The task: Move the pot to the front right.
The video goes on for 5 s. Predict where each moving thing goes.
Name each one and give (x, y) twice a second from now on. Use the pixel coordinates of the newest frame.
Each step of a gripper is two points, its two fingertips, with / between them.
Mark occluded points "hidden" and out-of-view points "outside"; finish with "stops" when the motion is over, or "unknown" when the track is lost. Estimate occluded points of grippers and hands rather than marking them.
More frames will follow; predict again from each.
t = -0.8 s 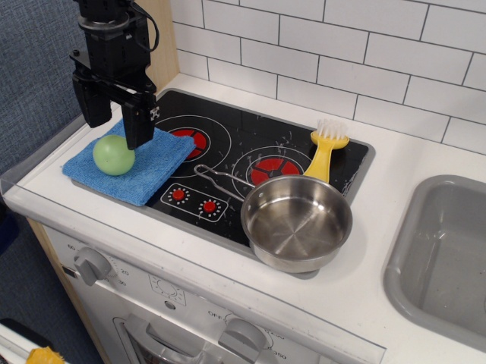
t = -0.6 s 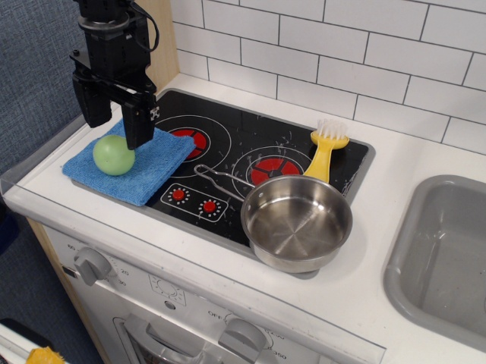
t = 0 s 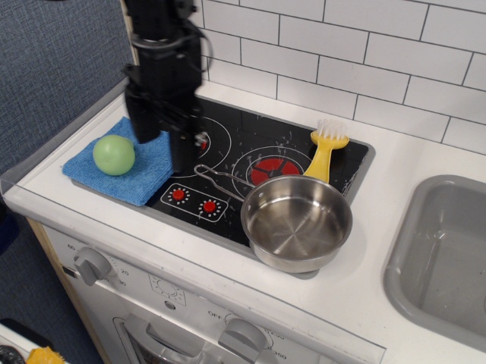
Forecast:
small steel pot: (295, 222) (295, 222) (295, 222) (290, 221) (285, 219) (249, 165) (242, 113) (245, 105) (232, 105) (223, 104) (220, 105)
black robot gripper: (147, 140)/(183, 169) (261, 194)/(299, 239) (312, 252)/(347, 303) (310, 254)/(333, 287) (307, 256)/(319, 271) (278, 203)/(286, 211) (268, 144)/(275, 150) (266, 130)/(272, 134) (252, 129)/(259, 134) (243, 132)/(250, 137) (240, 135)/(247, 140)

